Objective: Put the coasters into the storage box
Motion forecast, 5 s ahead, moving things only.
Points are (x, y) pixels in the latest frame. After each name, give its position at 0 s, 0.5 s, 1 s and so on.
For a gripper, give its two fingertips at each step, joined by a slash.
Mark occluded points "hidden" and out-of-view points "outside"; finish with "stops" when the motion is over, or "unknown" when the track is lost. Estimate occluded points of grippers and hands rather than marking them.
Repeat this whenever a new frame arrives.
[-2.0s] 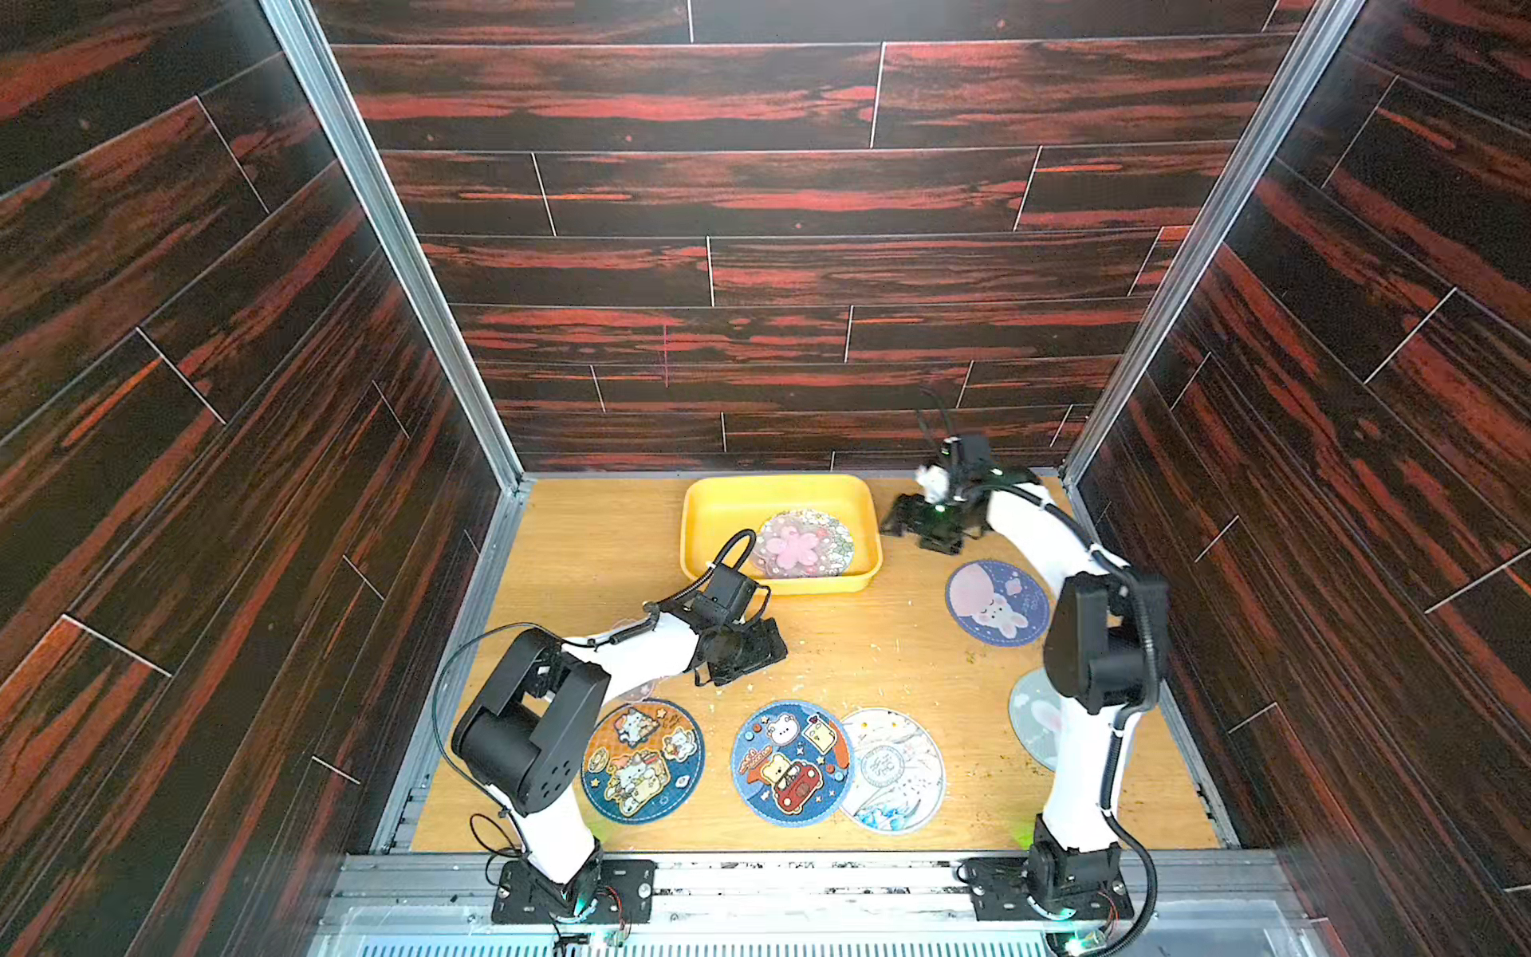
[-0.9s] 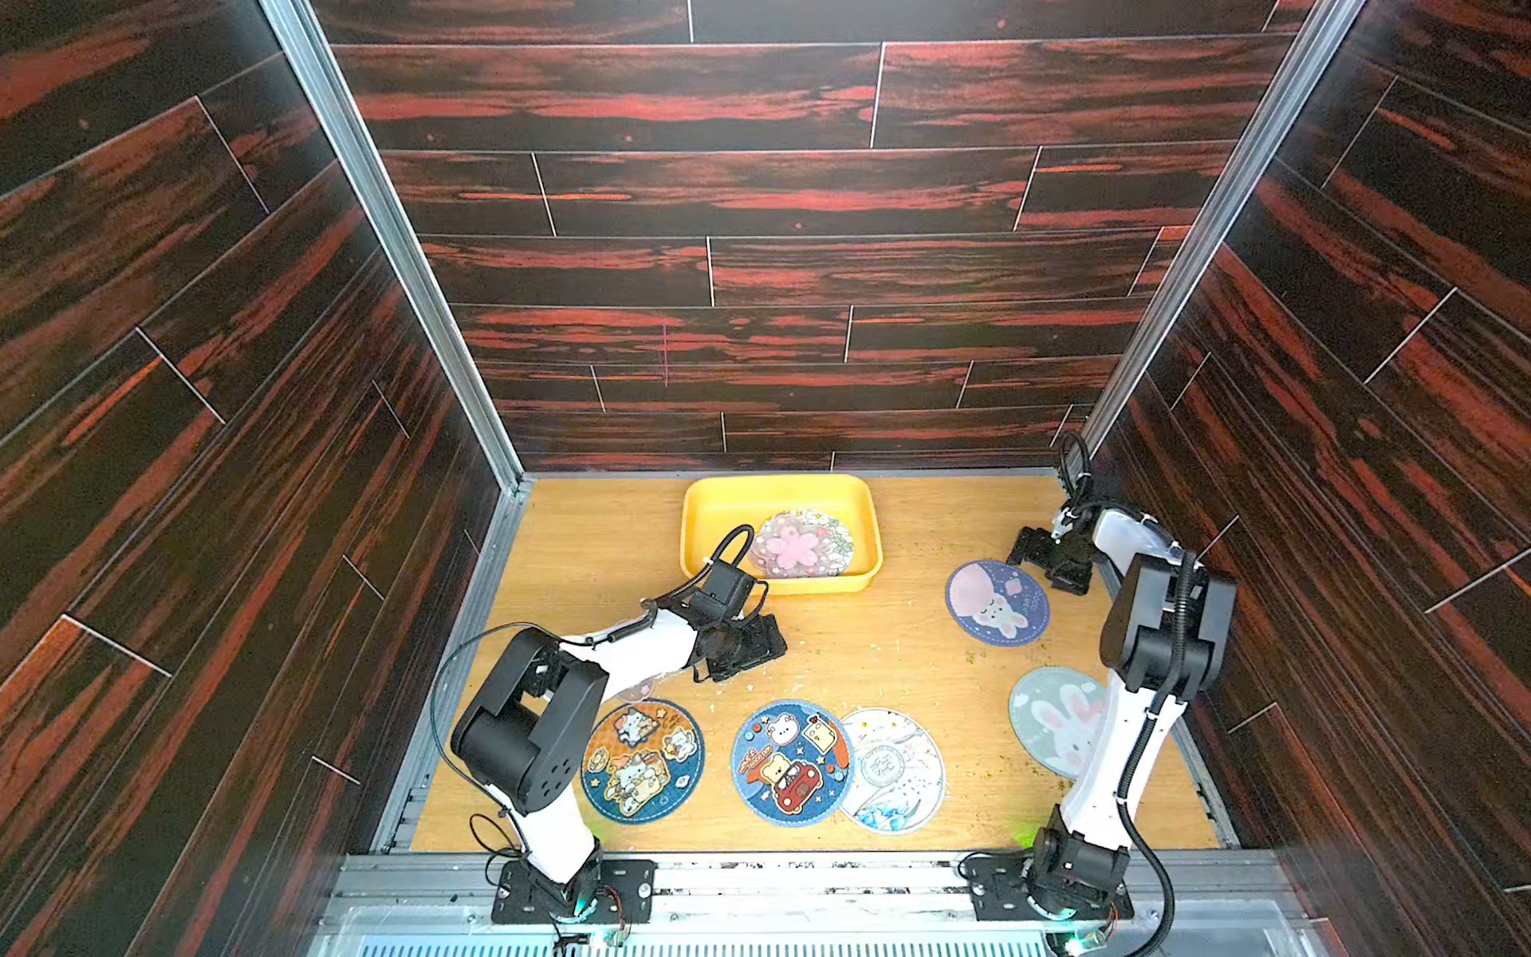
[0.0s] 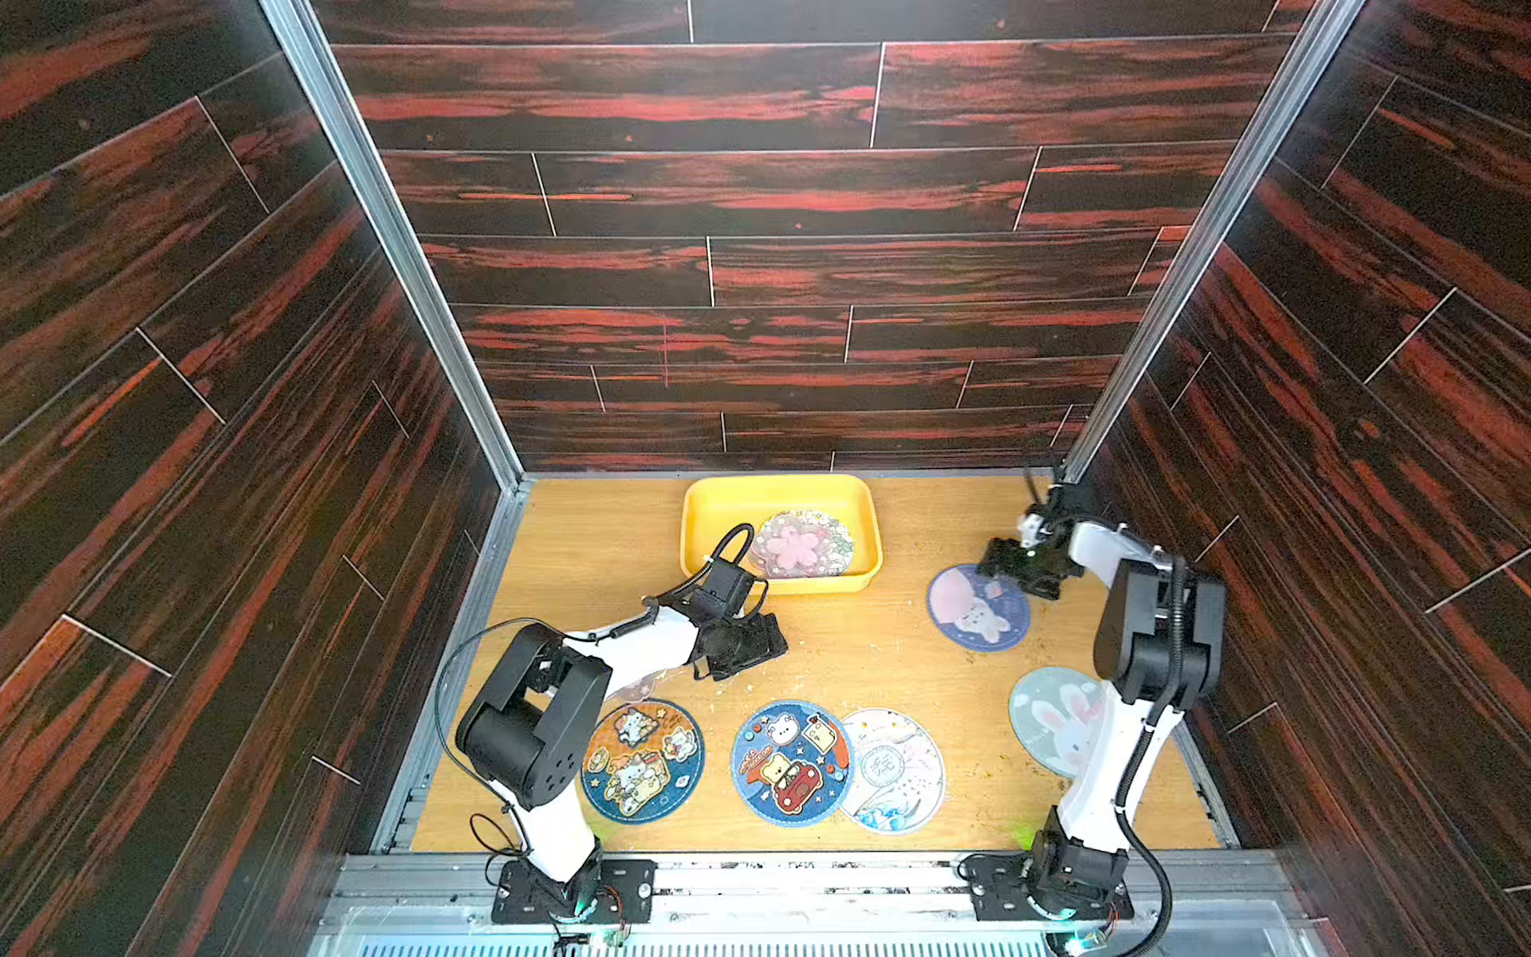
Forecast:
purple bunny coaster: (978, 608) (907, 634) (849, 648) (840, 648) (840, 648) (839, 648) (838, 648) (840, 612) (825, 516) (794, 484) (792, 523)
robot's left gripper: (746, 663)/(786, 646) (748, 657)/(788, 640) (756, 651)/(796, 635) (776, 646)/(811, 635) (786, 654)/(818, 644) (787, 653)/(819, 643) (788, 653)/(821, 642) (754, 660)/(791, 643) (745, 660)/(784, 641) stops
robot's right gripper: (981, 568)/(1022, 584) (912, 597)/(952, 607) (856, 628)/(895, 636) (874, 635)/(910, 641) (863, 637)/(895, 642) (857, 639)/(886, 643) (868, 642)/(870, 643) (866, 616)/(867, 616) (842, 501)/(843, 501) (800, 478)/(801, 478) (808, 521)/(809, 521)

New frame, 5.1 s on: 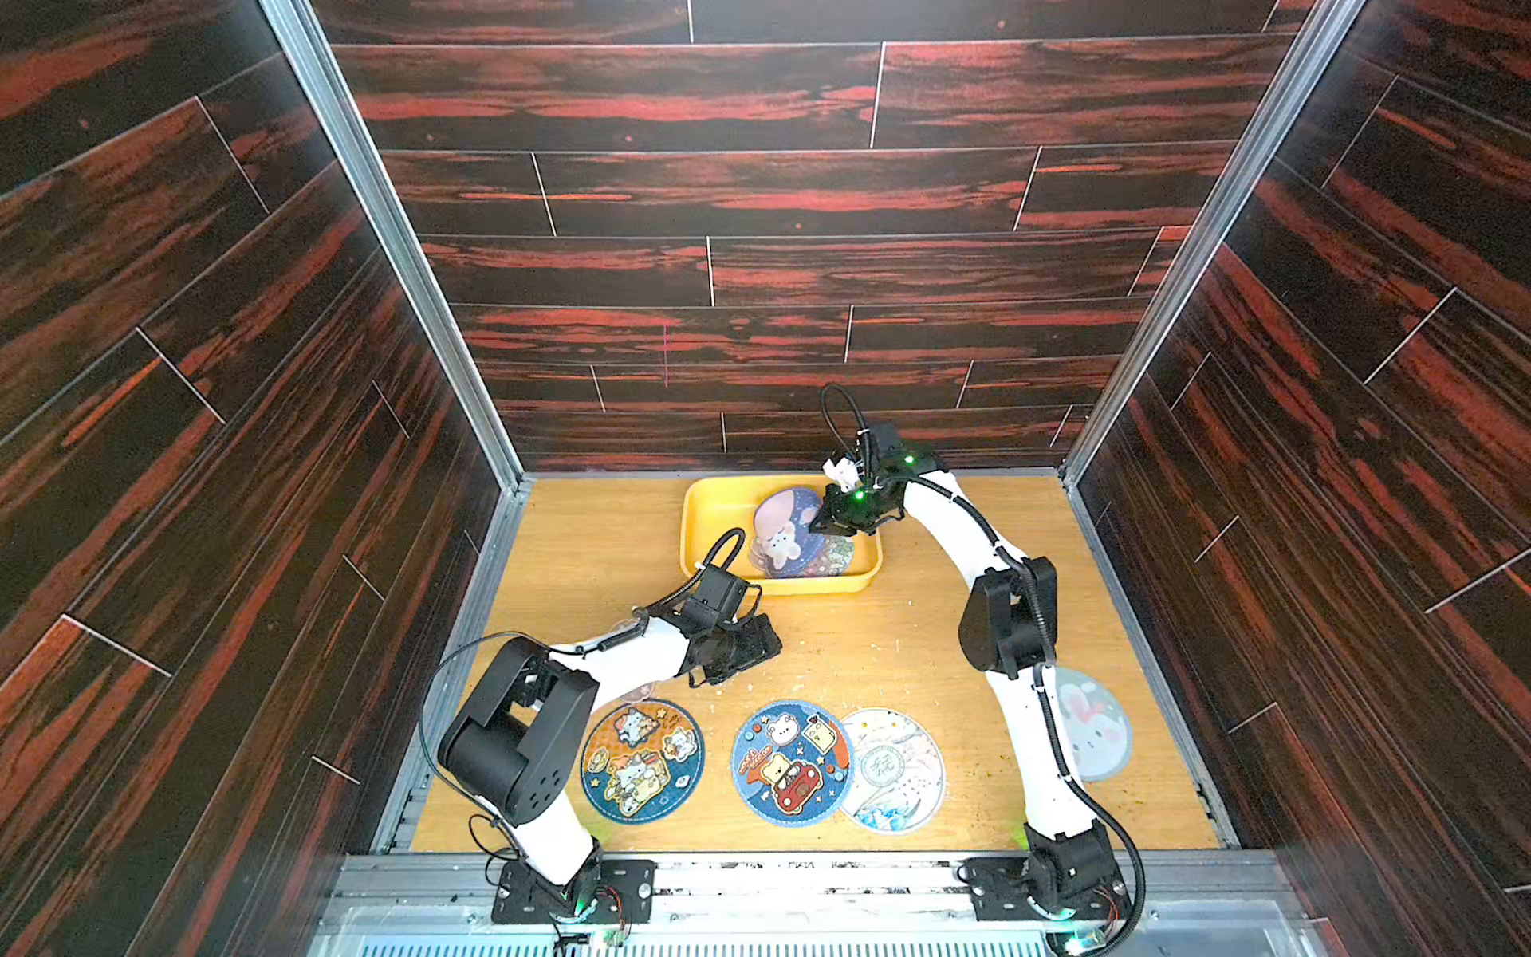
purple bunny coaster: (792, 531) (813, 538) stops
blue coaster with red car: (792, 763) (792, 763) (792, 763) (792, 763) (792, 763) (792, 763) (794, 760) (796, 755) (808, 688) (811, 577) (784, 499)
robot's left gripper: (741, 664)/(780, 644) (739, 663)/(779, 644) (728, 676)/(769, 658) (721, 714)/(765, 698) (716, 753)/(759, 740) (730, 761)/(772, 750) (731, 761)/(772, 750) (732, 761)/(772, 750) (723, 751)/(767, 736) (719, 737)/(765, 719) (716, 732)/(761, 713)
robot's right gripper: (813, 522)/(814, 522) (838, 527)/(848, 528) (837, 546)/(869, 549) (843, 623)/(877, 626) (814, 723)/(847, 722) (819, 745)/(854, 743) (815, 751)/(847, 747) (828, 747)/(829, 747) (825, 695)/(826, 695) (829, 580)/(829, 580) (793, 491)/(794, 491)

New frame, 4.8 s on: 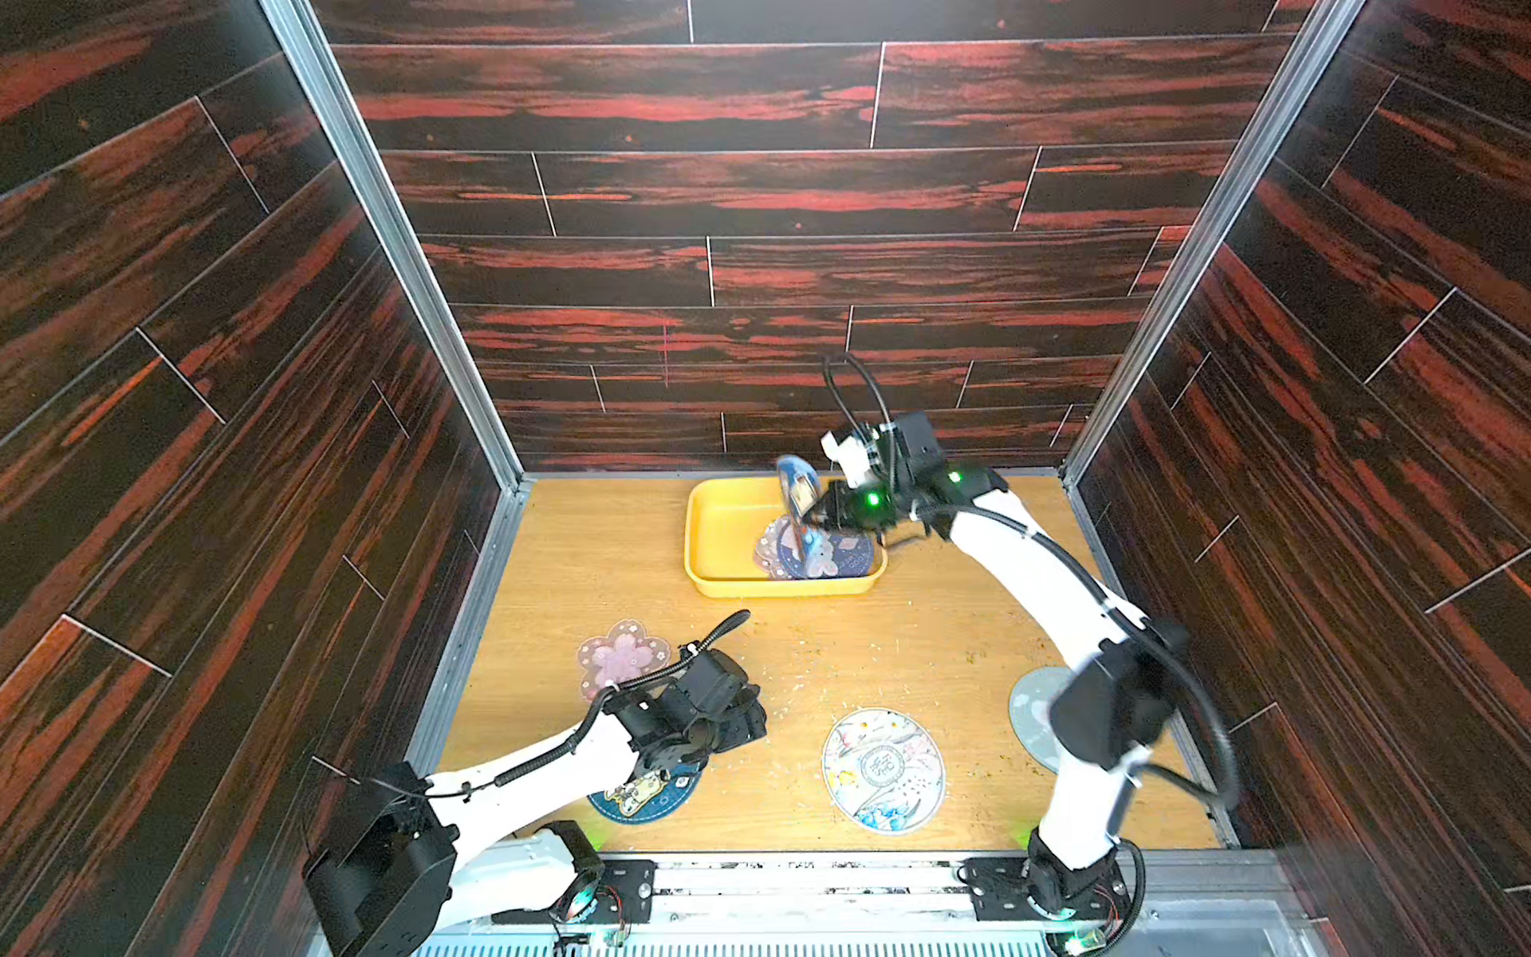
blue coaster with red car: (801, 510) (758, 483) (785, 519) (799, 538) stops
white pastel patterned coaster: (883, 770) (883, 770) (883, 770) (883, 770) (883, 770) (883, 770) (882, 770) (879, 770) (842, 770) (813, 770) (813, 770)
robot's left gripper: (718, 733)/(763, 715) (713, 732)/(759, 713) (711, 734)/(756, 714) (717, 727)/(763, 709) (719, 725)/(766, 709) (729, 721)/(776, 706) (740, 722)/(787, 711) (745, 738)/(793, 728) (738, 751)/(787, 743) (725, 774)/(770, 766) (752, 770)/(791, 763)
robot's right gripper: (811, 516)/(812, 516) (770, 477)/(771, 477) (805, 506)/(805, 506) (820, 513)/(847, 518) (839, 554)/(872, 560) (874, 623)/(911, 634) (885, 720)/(929, 731) (896, 746)/(942, 759) (849, 745)/(894, 755) (832, 752)/(874, 758) (828, 760)/(866, 766)

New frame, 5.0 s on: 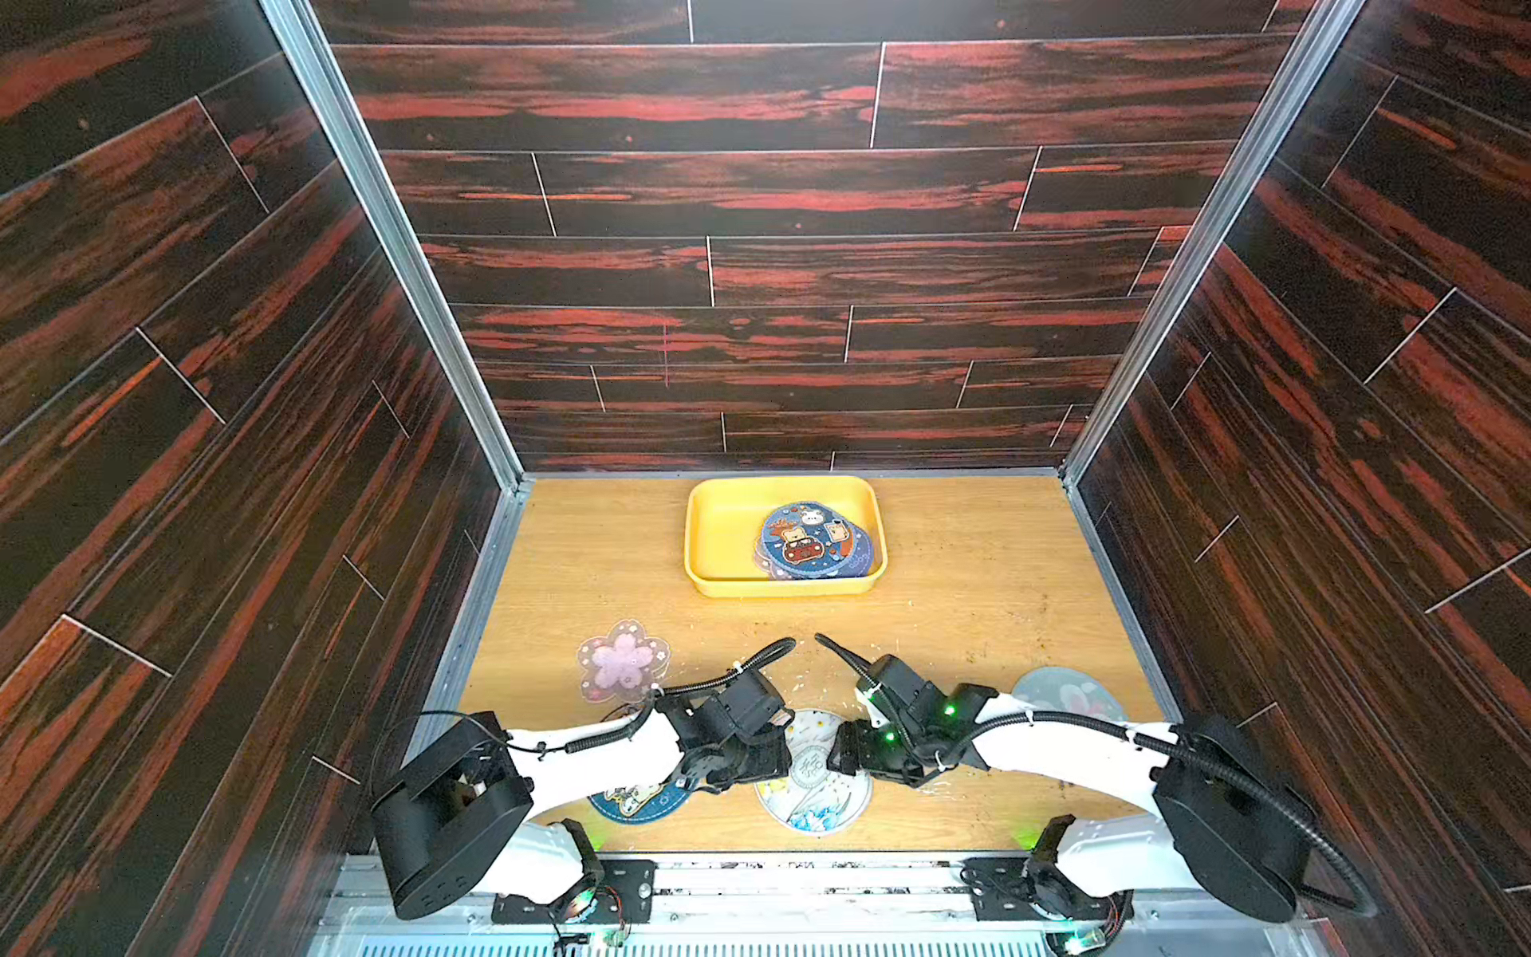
white pastel patterned coaster: (813, 770) (813, 770) (811, 732) (821, 608) (806, 536) (777, 514) (793, 536) stops
robot's left gripper: (752, 770)/(791, 763) (753, 770)/(792, 763) (739, 768)/(784, 758) (728, 756)/(775, 744) (723, 751)/(770, 736) (719, 751)/(765, 735) (718, 751)/(764, 735) (720, 748)/(767, 733) (724, 742)/(772, 727) stops
robot's right gripper: (828, 760)/(865, 766) (845, 768)/(850, 769) (835, 725)/(836, 725) (839, 601)/(840, 601) (815, 517)/(816, 517) (790, 503)/(791, 503) (811, 523)/(827, 526) (824, 533)/(858, 537) (883, 571)/(929, 584) (995, 636)/(1043, 672) (1095, 667)/(1133, 721)

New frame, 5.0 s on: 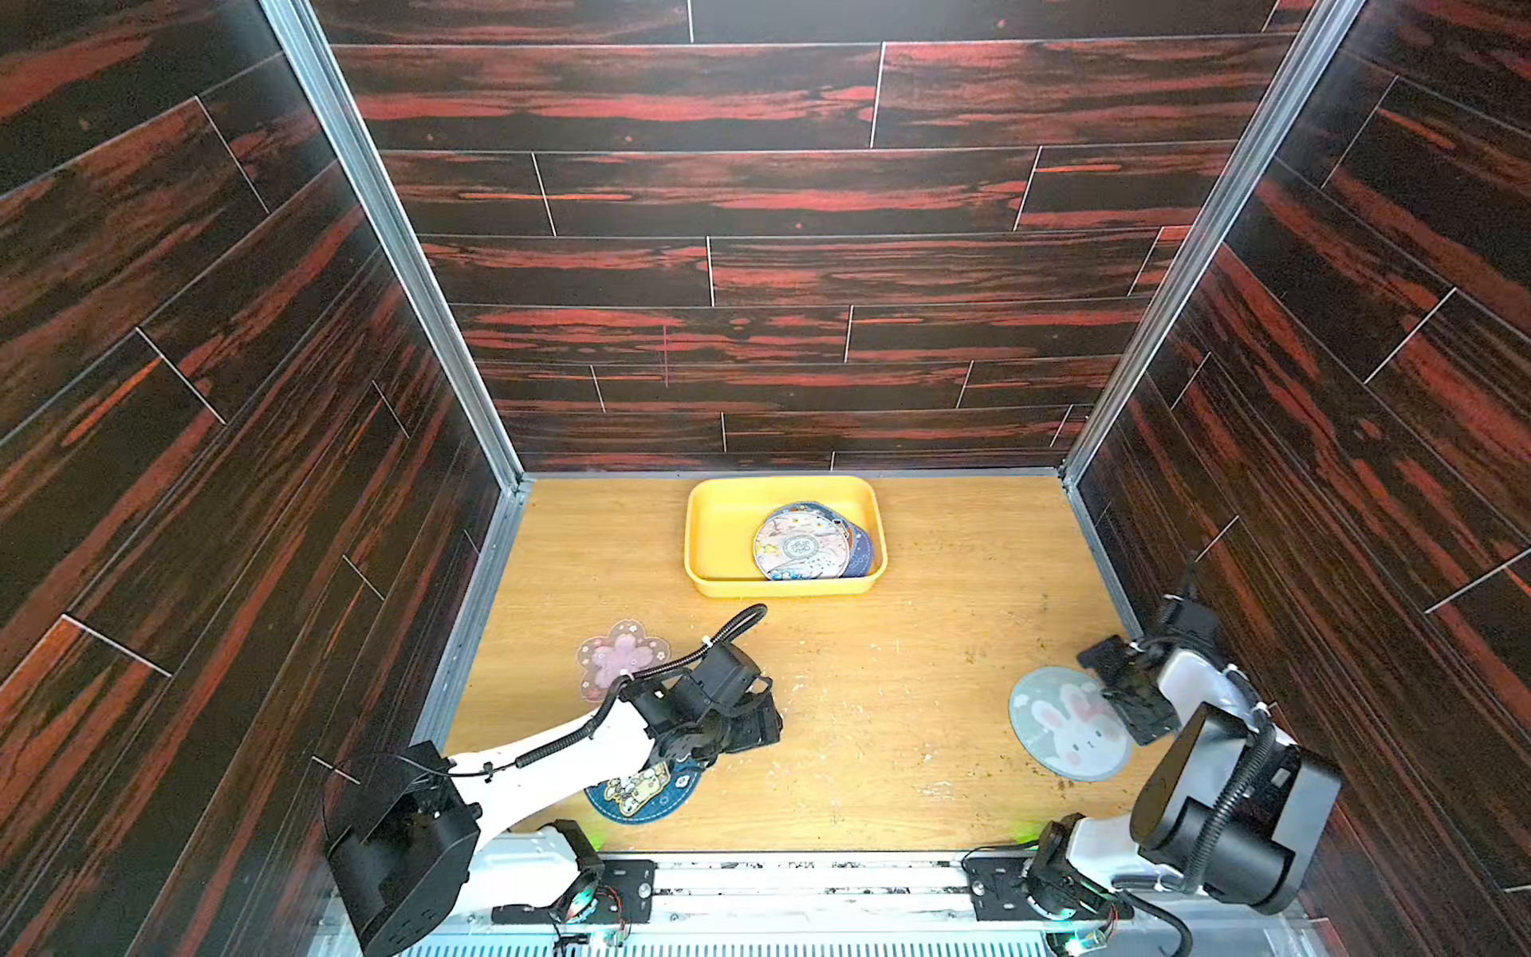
pale teal bunny coaster: (1069, 723) (1069, 723) (1058, 719) (982, 725) (951, 743) (941, 745) (923, 740) (847, 724) (814, 716) stops
robot's right gripper: (1095, 667)/(1133, 721) (1107, 676)/(1139, 731) (1090, 670)/(1125, 721) (987, 646)/(1027, 686) (955, 662)/(1001, 699) (965, 706)/(1015, 744) (951, 710)/(1000, 746) (849, 703)/(900, 727) (822, 704)/(871, 716) (828, 697)/(871, 705) (826, 698)/(860, 704)

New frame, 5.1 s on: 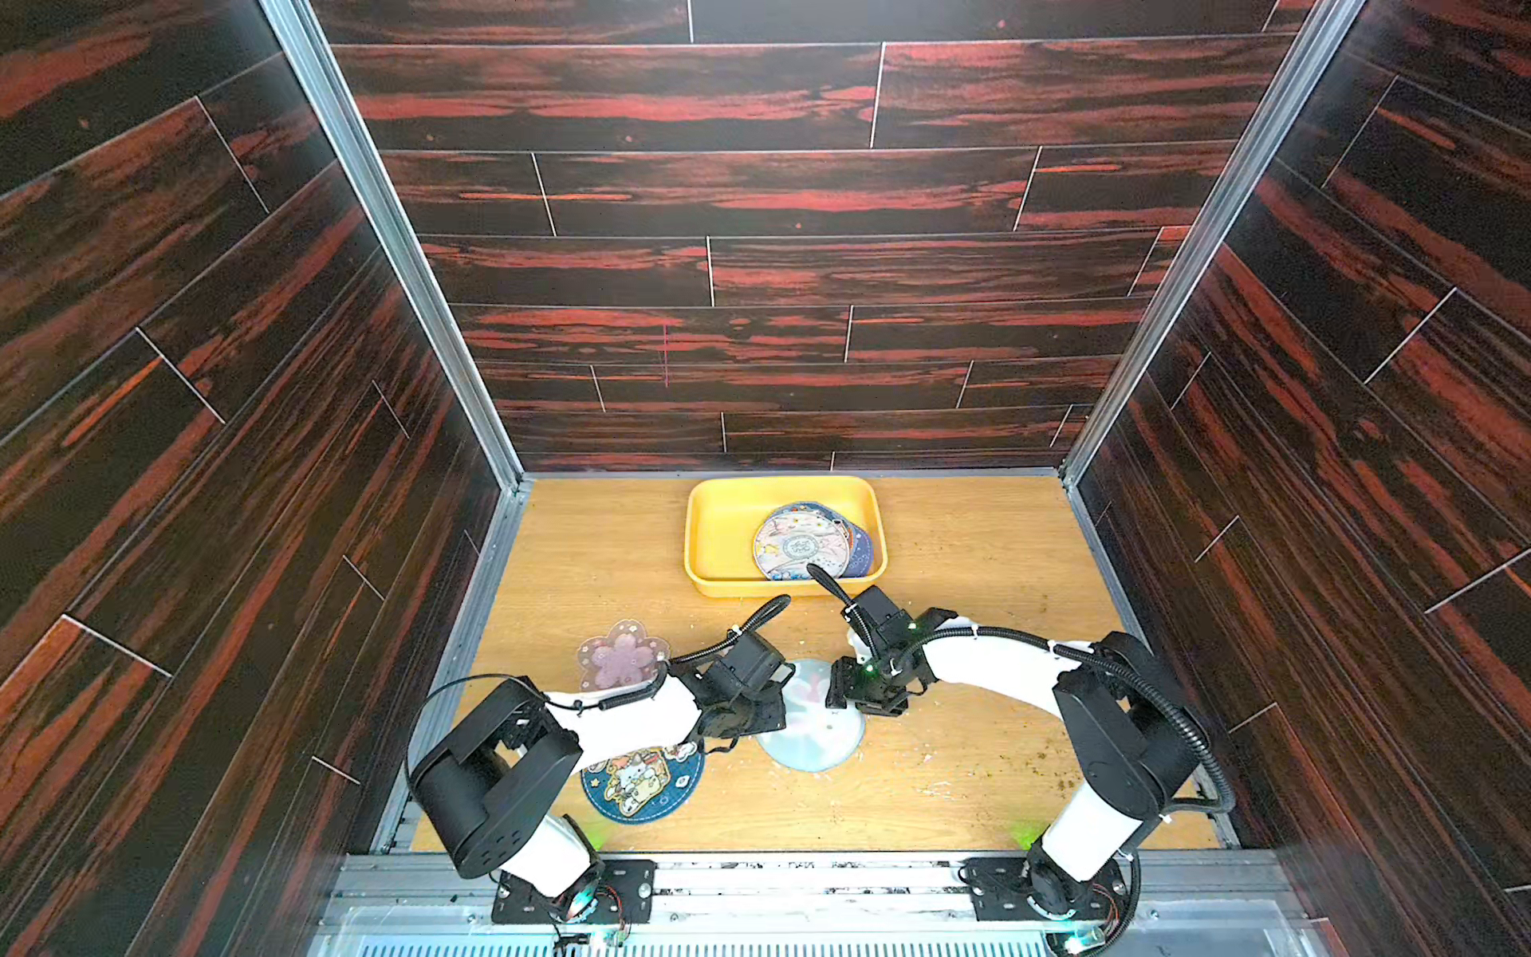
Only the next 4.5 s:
pale teal bunny coaster: (811, 715) (809, 714) (813, 657) (822, 556) (803, 518) (790, 526) (801, 541) stops
robot's left gripper: (752, 717)/(785, 712) (751, 717)/(787, 710) (729, 705)/(773, 693) (703, 717)/(749, 701) (689, 726)/(736, 707) (681, 726)/(727, 705) (657, 734)/(706, 711) (604, 750)/(658, 717) (565, 773)/(616, 729) (573, 785)/(624, 741)
robot's right gripper: (827, 699)/(858, 704) (842, 702)/(842, 702) (826, 654)/(827, 654) (842, 531)/(843, 532) (798, 484)/(798, 485) (820, 512)/(821, 512) (816, 517)/(850, 526) (813, 540)/(855, 545) (817, 561)/(862, 567) (824, 563)/(872, 568)

